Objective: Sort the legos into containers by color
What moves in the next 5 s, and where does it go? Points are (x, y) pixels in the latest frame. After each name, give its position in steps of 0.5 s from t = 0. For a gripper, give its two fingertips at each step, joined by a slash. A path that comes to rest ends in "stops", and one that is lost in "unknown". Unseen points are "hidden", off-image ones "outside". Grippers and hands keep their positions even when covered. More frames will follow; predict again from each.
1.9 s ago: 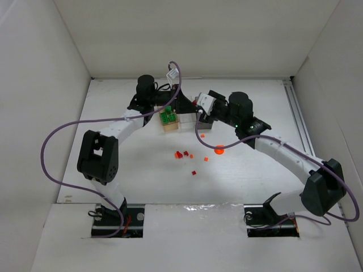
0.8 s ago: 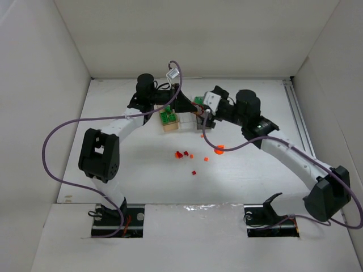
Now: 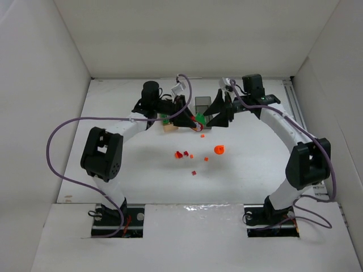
green lego brick: (200, 118) (204, 120) (203, 123) (201, 126) (200, 127) (200, 126) (212, 113) (220, 106) (220, 103) (217, 103) (201, 103)
large red and white lego piece: (196, 125) (199, 124) (198, 127) (197, 130) (197, 131) (197, 131) (190, 131) (177, 106) (182, 97) (182, 101) (187, 115)
robot's left gripper: (197, 122)/(197, 125) (200, 121)/(200, 125) (195, 126)/(196, 132) (197, 127)/(197, 133) (197, 128)/(197, 133) (197, 127)/(198, 133) (191, 129)/(192, 134) (176, 106)/(179, 110) (182, 97)/(186, 100) (178, 97)/(185, 100) (158, 84)/(175, 88)
robot's right gripper: (206, 124)/(204, 114) (204, 126)/(200, 117) (210, 121)/(207, 112) (202, 125)/(201, 113) (201, 130)/(199, 119) (199, 130)/(199, 123) (210, 117)/(210, 111) (217, 109)/(218, 103) (218, 106)/(220, 100) (219, 106)/(220, 99) (210, 104)/(211, 97)

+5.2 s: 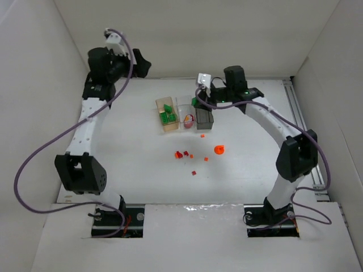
green lego brick: (196, 103) (167, 111) (167, 116) stops
round orange lego piece: (219, 150) (219, 150) (219, 150) (219, 150) (219, 150) (219, 150) (219, 150) (218, 149) (214, 134) (205, 113) (202, 111)
robot's left gripper: (131, 62)/(151, 64) (117, 90)/(134, 88) (120, 92)/(137, 93) (140, 96)/(156, 102) (142, 101)/(157, 107) (141, 101)/(156, 107) stops
robot's right gripper: (194, 106)/(195, 99) (166, 114)/(167, 108) (163, 109)/(165, 99) (212, 113)/(214, 103) (226, 150)/(224, 145) (223, 150)/(220, 142) (221, 151)/(219, 145) (222, 149)/(221, 147) (220, 145)/(219, 143) (206, 102)/(206, 99) (205, 108)/(205, 105)

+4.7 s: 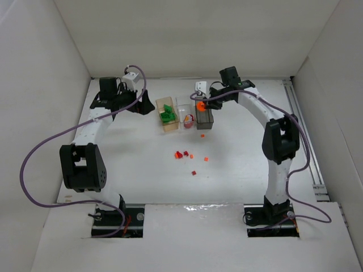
round orange lego piece: (201, 106) (203, 114) (205, 117) stops
small red lego piece: (186, 154) (186, 154) (186, 154) (186, 154) (186, 154) (186, 154) hidden hidden hidden (179, 84) hidden
robot's left gripper: (140, 102)/(155, 107) (140, 103)/(155, 109) (171, 129)/(174, 141) (172, 145)/(169, 155) (187, 144)/(183, 153) (193, 144)/(191, 152) (191, 148)/(189, 156) (188, 150)/(187, 157) (187, 152)/(187, 155) (179, 83)/(180, 86) (183, 104)/(185, 106)
robot's right gripper: (205, 107)/(205, 105) (205, 110)/(206, 102) (220, 108)/(222, 99) (237, 123)/(239, 115) (239, 125)/(241, 117) (241, 127)/(244, 118) (243, 126)/(246, 117) (243, 126)/(246, 117) (243, 126)/(246, 117) (242, 123)/(245, 115) (239, 116)/(242, 109)

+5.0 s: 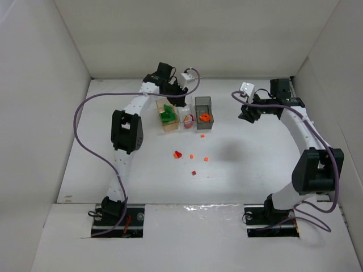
tiny orange lego piece: (202, 135) (202, 135) (202, 135) (202, 135) hidden hidden hidden hidden hidden hidden (201, 126)
robot's left gripper: (184, 104)/(185, 106) (176, 87)/(188, 95) (129, 60)/(146, 67) (134, 77)/(149, 82) (136, 79)/(150, 83) (136, 79)/(150, 83) (137, 81)/(150, 85) (137, 79)/(150, 84) (139, 80)/(155, 84) (138, 83)/(155, 86) (162, 101)/(176, 114)
robot's right gripper: (238, 116)/(241, 109) (223, 119)/(224, 111) (199, 128)/(199, 127) (204, 132)/(203, 128) (203, 138)/(201, 134) (205, 141)/(202, 135) (204, 140)/(201, 135) (204, 140)/(203, 139) (206, 104)/(205, 103) (203, 113)/(203, 106) (218, 101)/(222, 89)

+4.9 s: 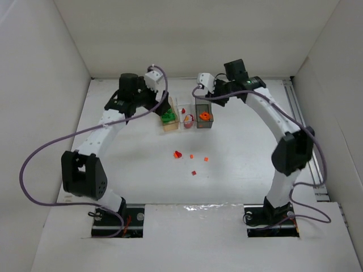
robot's left gripper: (155, 96)/(171, 106) (188, 132)/(193, 146) (185, 147)/(187, 157) (191, 149)/(193, 159) (191, 148)/(192, 156) (193, 150)/(194, 158) (193, 152)/(193, 155) (199, 118)/(200, 121) (205, 110)/(206, 112) (205, 106)/(209, 115) (166, 77)/(175, 82)
robot's right gripper: (212, 102)/(214, 92) (243, 128)/(253, 113) (253, 125)/(266, 113) (254, 127)/(267, 115) (254, 127)/(267, 115) (254, 128)/(266, 115) (253, 128)/(265, 116) (248, 130)/(260, 117) (241, 129)/(251, 115) (237, 130)/(246, 118) (223, 134)/(223, 123)

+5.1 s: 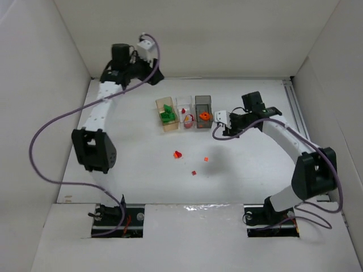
robot's left gripper: (156, 72)/(165, 78) (143, 90)/(153, 94) (140, 91)/(151, 96) (140, 91)/(150, 96) (141, 93)/(151, 97) stops
robot's right gripper: (222, 135)/(221, 124) (209, 156)/(206, 149) (202, 162)/(202, 153) (204, 159)/(205, 153) (206, 161)/(207, 155) (206, 164)/(206, 157) (206, 163)/(206, 156) (201, 162)/(202, 156) (203, 160)/(204, 153) (204, 159)/(205, 154) (204, 157)/(205, 156)

